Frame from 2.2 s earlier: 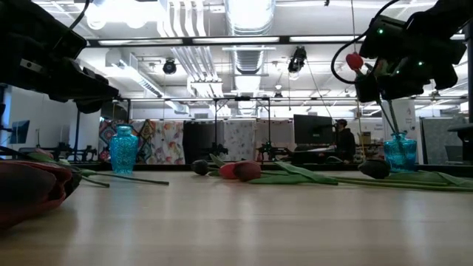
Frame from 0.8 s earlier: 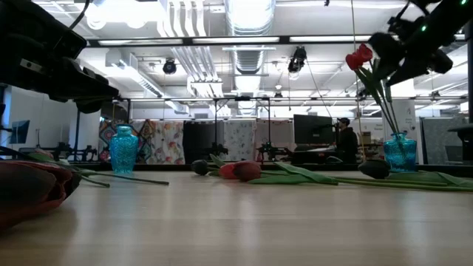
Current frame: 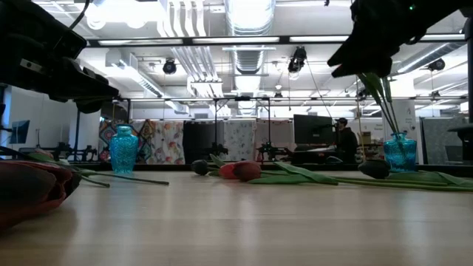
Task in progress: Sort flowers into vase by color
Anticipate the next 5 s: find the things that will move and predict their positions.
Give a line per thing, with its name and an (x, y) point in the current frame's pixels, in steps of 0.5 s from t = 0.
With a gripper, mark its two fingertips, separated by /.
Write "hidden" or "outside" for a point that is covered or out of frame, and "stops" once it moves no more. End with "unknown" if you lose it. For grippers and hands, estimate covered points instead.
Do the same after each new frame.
dusky pink tulip: (325, 179) (325, 179) (325, 179) (321, 177) (322, 178) (325, 179) (325, 179) (302, 187) (281, 194) (271, 196) (271, 196)
robot's right gripper: (329, 78)/(333, 86) (303, 86)/(309, 90) (261, 144)/(273, 143) (255, 178)/(266, 172) (254, 129)/(264, 126) (292, 177)/(301, 173) (285, 133)/(293, 127) (303, 191)/(310, 185) (292, 143)/(301, 139) (320, 183)/(324, 179) (301, 183)/(304, 181)

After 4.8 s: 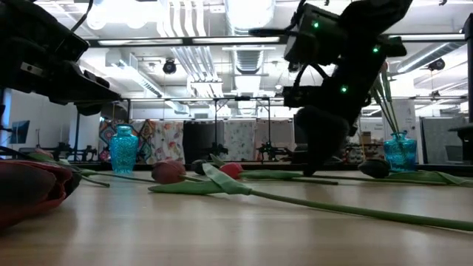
red tulip: (303, 176) (305, 176) (302, 176) (299, 176) (296, 170) (293, 164) (321, 143) (342, 170) (343, 175) (339, 171) (336, 169)
black tulip: (255, 174) (255, 174) (255, 174) (253, 174) (247, 170) (241, 165) (233, 166) stops
robot's right gripper: (304, 185)/(307, 182) (303, 186)/(306, 184) (299, 190)/(300, 188) (284, 177)/(287, 174) (281, 189)/(284, 186) (272, 182)/(273, 182) (287, 135)/(287, 135) (313, 187)/(314, 186) (296, 182)/(308, 181) (293, 186)/(299, 185) (275, 127)/(275, 127)

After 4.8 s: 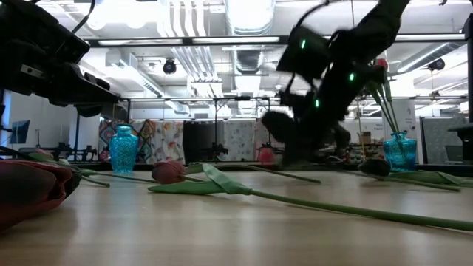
red tulip: (336, 169) hidden hidden hidden hidden hidden (424, 22) (418, 33) (401, 42) (396, 53) (398, 59)
robot's right gripper: (282, 167)/(283, 167) (271, 66)/(271, 66) (251, 9)/(251, 10) outside outside outside outside (408, 6)/(408, 6) (375, 27)/(375, 27) (391, 35)/(391, 35) (390, 45)/(390, 45)

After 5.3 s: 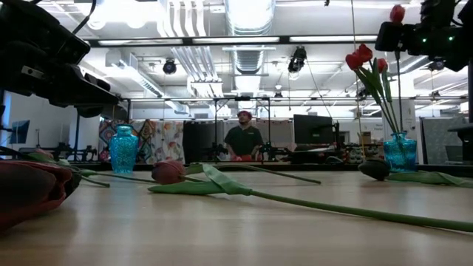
red tulip: (398, 61) (399, 72) (395, 85) (394, 94) (392, 98) stops
robot's right gripper: (392, 45)/(392, 45) (392, 58)/(392, 58) (388, 72)/(388, 72) (388, 81)/(388, 81) (384, 84)/(393, 83) (385, 74)/(401, 72) (383, 58)/(402, 57) (368, 39)/(380, 42) (366, 47)/(376, 47) (351, 57)/(358, 60) (339, 104)/(344, 106)

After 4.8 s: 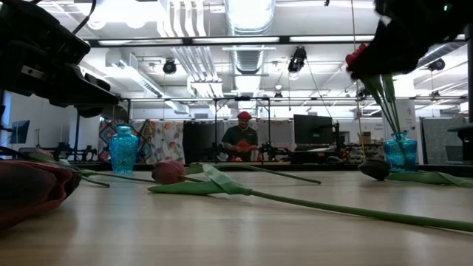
dusky pink tulip: (271, 196) (271, 196) (271, 196) (271, 196) (271, 196) (271, 196) (271, 196) (278, 196) (282, 197) stops
robot's left gripper: (114, 102)/(114, 102) (115, 102)/(115, 102) (125, 57)/(125, 57) (136, 54)/(136, 54) (169, 86)/(169, 83) (181, 117)/(191, 107) (202, 122)/(212, 113) (200, 151)/(211, 141) (228, 158)/(238, 149) (219, 161)/(230, 154) (217, 177)/(226, 170)
robot's right gripper: (347, 85)/(351, 90) (317, 102)/(324, 104) (290, 110)/(299, 109) (280, 102)/(289, 98) (294, 119)/(303, 110) (307, 126)/(319, 120) (341, 69)/(343, 72) (369, 36)/(364, 47) (373, 39)/(367, 50) (377, 40)/(369, 52) (386, 39)/(375, 53)

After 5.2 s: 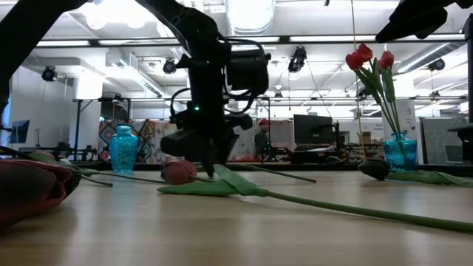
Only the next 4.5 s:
black tulip: (228, 167) (205, 144) (174, 68) (149, 39) (149, 41) (150, 44) (136, 52) (139, 63) (138, 78) (134, 91)
robot's left gripper: (208, 177)/(217, 172) (198, 154)/(199, 154) (183, 48)/(183, 48) (149, 21)/(149, 21) (190, 16)/(190, 16) (151, 28)/(151, 28) (135, 45)/(135, 45) (142, 57)/(142, 57) (141, 74)/(141, 74) (134, 87)/(134, 87)
robot's right gripper: (389, 37)/(377, 51) (403, 33)/(387, 51) (398, 25)/(383, 42) (394, 11)/(377, 30) (380, 20)/(368, 35) (378, 22)/(367, 36) (372, 22)/(364, 35) (367, 21)/(362, 34) stops

